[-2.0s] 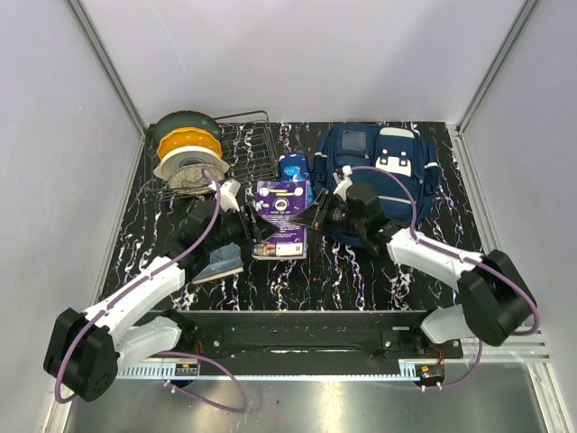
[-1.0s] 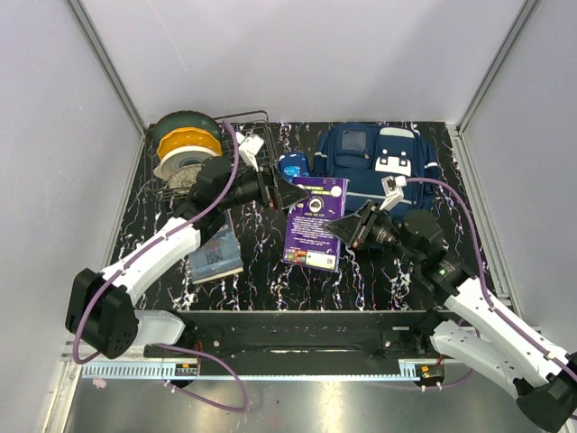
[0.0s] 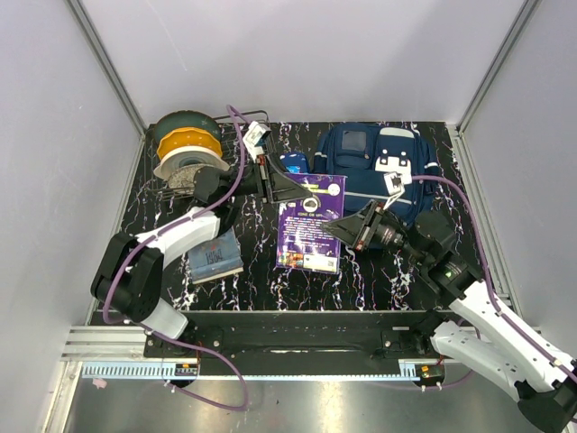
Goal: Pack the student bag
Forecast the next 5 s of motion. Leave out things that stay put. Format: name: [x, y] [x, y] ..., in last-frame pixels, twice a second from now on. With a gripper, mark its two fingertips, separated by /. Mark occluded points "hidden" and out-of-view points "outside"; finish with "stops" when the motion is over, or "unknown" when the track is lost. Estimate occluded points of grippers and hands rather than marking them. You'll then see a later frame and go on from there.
purple paperback book: [311, 223] [310, 202] [309, 185] [321, 188] [333, 191] [397, 209] [454, 227] [458, 237] [464, 244] [461, 247] [460, 248]
robot's left gripper: [314, 191]/[313, 192] [302, 171]/[304, 171] [291, 161]/[293, 158] [294, 166]/[295, 164] [294, 175]/[301, 162] [309, 192]/[333, 199] [340, 216]/[356, 238] [361, 215]/[374, 238] [357, 222]/[369, 240] [358, 229]/[363, 238] [357, 229]/[361, 235]
robot's right gripper: [323, 224]/[325, 224] [334, 211]/[350, 216] [327, 217]/[340, 229] [314, 208]/[321, 216] [324, 207]/[325, 209] [408, 222]/[410, 227] [458, 241]/[460, 247] [451, 247]/[453, 252] [458, 257]/[459, 262] [455, 258]/[456, 263] [453, 259]/[454, 264]

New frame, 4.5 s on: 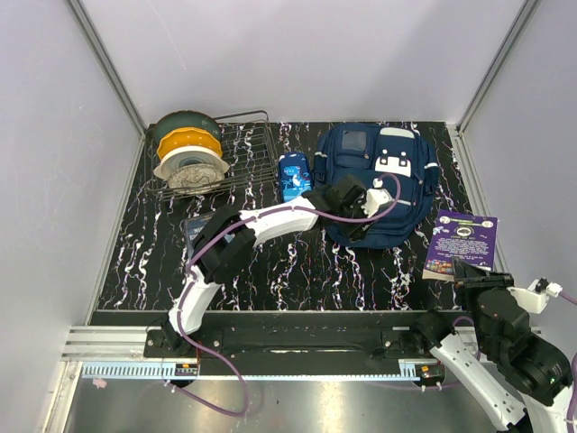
purple paperback book: [461, 247] [459, 248] [458, 249] [459, 248] [460, 247] [482, 249] [438, 248] [392, 240] [375, 228] [362, 219] [376, 220]
navy blue backpack: [376, 185] [376, 185] [376, 185] [376, 185] [376, 185] [373, 195] [374, 206] [375, 214] [375, 217] stops
robot's left gripper: [358, 230]/[363, 237] [357, 229]/[361, 235] [355, 223]/[361, 231] [354, 228]/[357, 233] [356, 228]/[356, 228] [361, 191]/[361, 191] [374, 182]/[374, 182] [380, 196]/[380, 196] stops
robot's right gripper: [455, 258]/[456, 264] [453, 259]/[454, 265] [452, 260]/[453, 265] [452, 260]/[453, 265] [452, 260]/[453, 265] [488, 264]/[489, 269] [424, 262]/[427, 267] [385, 250]/[387, 255] [370, 241]/[371, 245] [360, 226]/[360, 230] [377, 229]/[377, 233]

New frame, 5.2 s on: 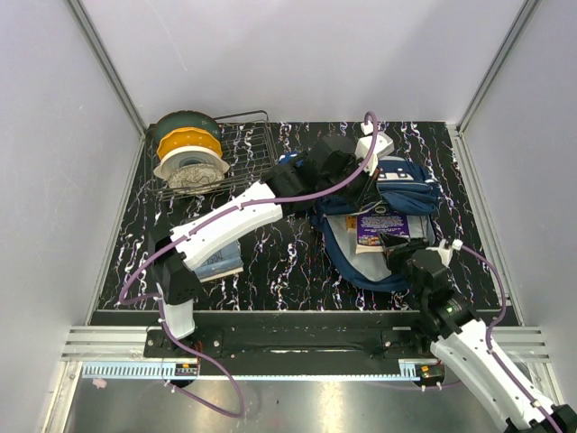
purple paperback book: [381, 221] [360, 218] [357, 218] [369, 219] [363, 220] [351, 214] [360, 213] [364, 207] stops
robot's left gripper: [380, 197]/[380, 197] [379, 195]/[379, 195] [377, 193]/[377, 193] [373, 197]/[373, 197] [373, 200]/[373, 200] [373, 199]/[373, 199] [371, 201]/[371, 201] [370, 211]/[370, 211] stops
robot's right gripper: [380, 233]/[380, 238] [359, 231]/[360, 236] [355, 226]/[355, 230] [369, 233]/[369, 238] [358, 231]/[359, 236] [351, 223]/[351, 228] [367, 233]/[368, 238] [366, 229]/[367, 234] [358, 212]/[358, 220] [366, 210]/[367, 232] [370, 234]/[371, 242]

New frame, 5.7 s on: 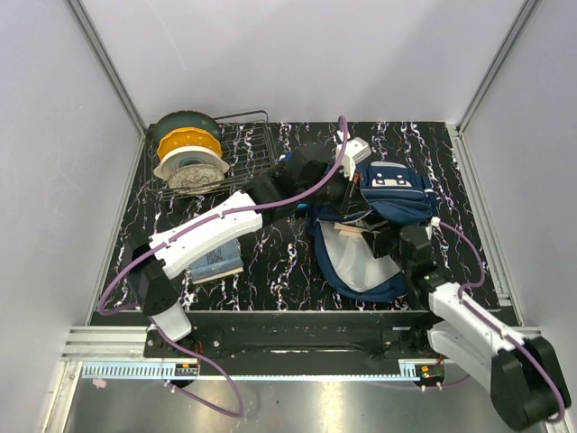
navy blue backpack: [371, 229] [383, 246] [387, 253] [376, 236] [370, 231] [367, 229] [367, 210] [365, 191] stops
robot's left gripper: [369, 207]/[369, 207] [364, 202]/[375, 211] [338, 180]/[362, 198] [288, 187]/[314, 197] [275, 190]/[302, 198] [272, 189]/[299, 196] [270, 193]/[298, 200] [263, 199]/[290, 204] [228, 201]/[257, 197] [169, 230]/[192, 211] [172, 258]/[189, 236]
robot's right gripper: [361, 215]/[364, 231] [379, 246]/[384, 262] [402, 249]/[413, 268] [368, 248]/[384, 264] [361, 280]/[380, 293] [350, 270]/[364, 283] [359, 234]/[378, 252] [360, 268]/[374, 283] [338, 233]/[351, 244] [278, 235]/[296, 241] [238, 238]/[257, 242]

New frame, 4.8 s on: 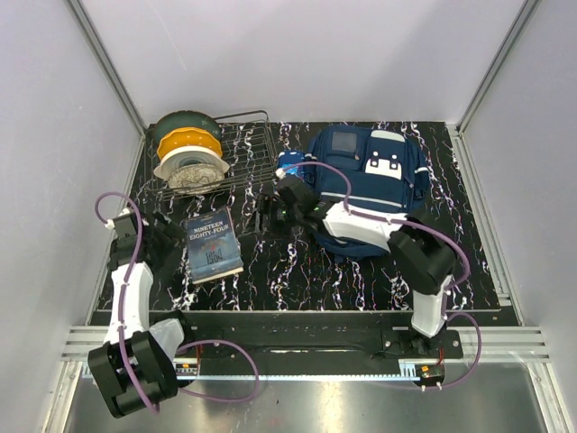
blue Nineteen Eighty-Four book: [214, 245] [214, 245] [219, 242] [233, 240] [252, 239] [287, 230] [283, 227] [275, 234] [277, 233] [293, 220] [289, 224]
robot's left gripper: [168, 255]/[186, 232] [187, 266]/[202, 244] [197, 255]/[211, 236] [213, 255]/[228, 239] [212, 244]/[230, 229] [226, 212]/[242, 205] [264, 198]/[275, 199] [267, 196]/[276, 199] [270, 199]/[275, 201] [270, 197]/[279, 203] [274, 195]/[278, 198]
robot's right gripper: [244, 234]/[263, 238] [237, 244]/[256, 249] [231, 246]/[248, 251] [239, 251]/[248, 254] [257, 257]/[261, 258] [293, 251]/[296, 251] [288, 246]/[291, 246] [281, 254]/[283, 253] [286, 253]/[289, 252] [300, 242]/[303, 241] [292, 247]/[295, 246]

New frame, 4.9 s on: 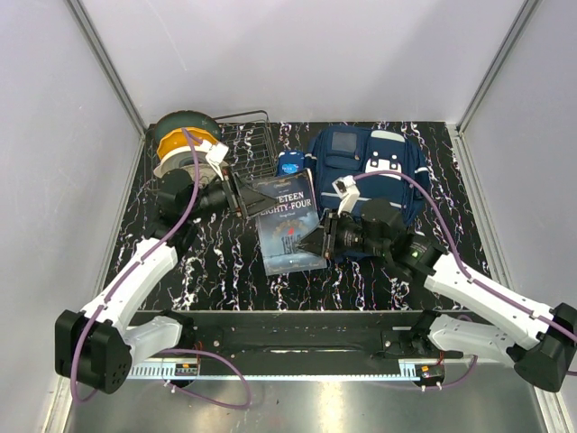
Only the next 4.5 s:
blue Nineteen Eighty-Four book: [289, 223] [286, 226] [276, 215] [277, 202] [282, 198] [287, 199] [293, 199] [298, 198] [317, 200] [403, 209]
robot's left gripper: [272, 195]/[279, 200] [275, 195]/[276, 196] [260, 192]/[263, 192] [259, 175]/[260, 174] [266, 178]/[267, 177] [266, 178]/[267, 177] [269, 178]/[269, 177] [272, 180]/[272, 179] [284, 189]/[288, 184] [306, 196]/[325, 206]
robot's right gripper: [296, 245]/[299, 244] [291, 245]/[300, 244] [315, 222]/[338, 228] [298, 230]/[315, 240] [289, 222]/[300, 235] [302, 222]/[307, 230] [306, 217]/[311, 224] [310, 215]/[315, 221] [321, 217]/[322, 219] [405, 225]/[407, 228]

